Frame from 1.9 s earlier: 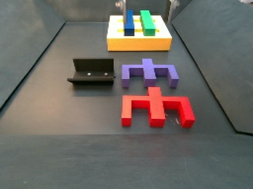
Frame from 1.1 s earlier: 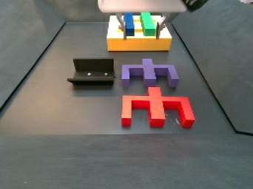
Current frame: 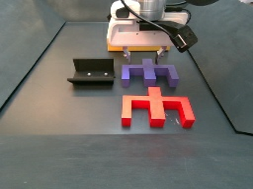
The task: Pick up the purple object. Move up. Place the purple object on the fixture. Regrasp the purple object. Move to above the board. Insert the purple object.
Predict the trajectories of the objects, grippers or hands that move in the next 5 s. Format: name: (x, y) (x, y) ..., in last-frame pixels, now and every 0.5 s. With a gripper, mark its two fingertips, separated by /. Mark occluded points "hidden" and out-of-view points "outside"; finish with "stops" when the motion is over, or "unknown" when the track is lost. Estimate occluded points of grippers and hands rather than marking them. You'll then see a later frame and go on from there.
purple three-pronged block: (149, 73) (149, 73) (149, 73) (149, 72) (149, 69) (150, 68) (152, 58) (146, 56) (130, 53) (117, 45) (107, 50)
gripper: (129, 63)/(155, 63) (130, 65)/(156, 64) (132, 67)/(157, 66) (139, 66)/(150, 65) (138, 63)/(150, 63) (140, 63)/(152, 63) (141, 55)/(153, 55) (138, 51)/(150, 51) (123, 46)/(136, 46) (111, 36)/(124, 37) (99, 32)/(112, 33)

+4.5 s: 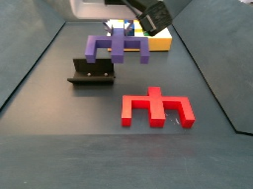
purple three-pronged block: (117, 45) (107, 50) (97, 55) (87, 60) (89, 62) (91, 63) stops
gripper: (111, 36)/(124, 37) (99, 32)/(112, 33) (90, 38)/(103, 39) (81, 46)/(94, 46) (84, 49)/(97, 50) (76, 47)/(104, 48) (72, 38)/(102, 40) (70, 38)/(100, 41) (69, 37)/(99, 40) (71, 37)/(101, 39) (74, 39)/(105, 41)

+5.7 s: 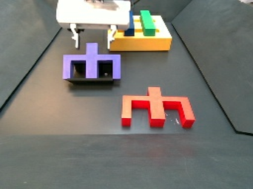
purple three-pronged block: (92, 64) (92, 64) (92, 62) (91, 61) (89, 56) (83, 31) (77, 1) hidden hidden hidden hidden
gripper: (78, 48)/(107, 49) (78, 51)/(107, 52) (85, 50)/(98, 50) (85, 49)/(98, 50) (84, 47)/(97, 48) (77, 16)/(92, 17) outside outside outside outside outside

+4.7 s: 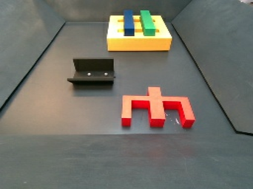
gripper: outside outside outside outside outside outside outside outside outside outside (130, 1)/outside

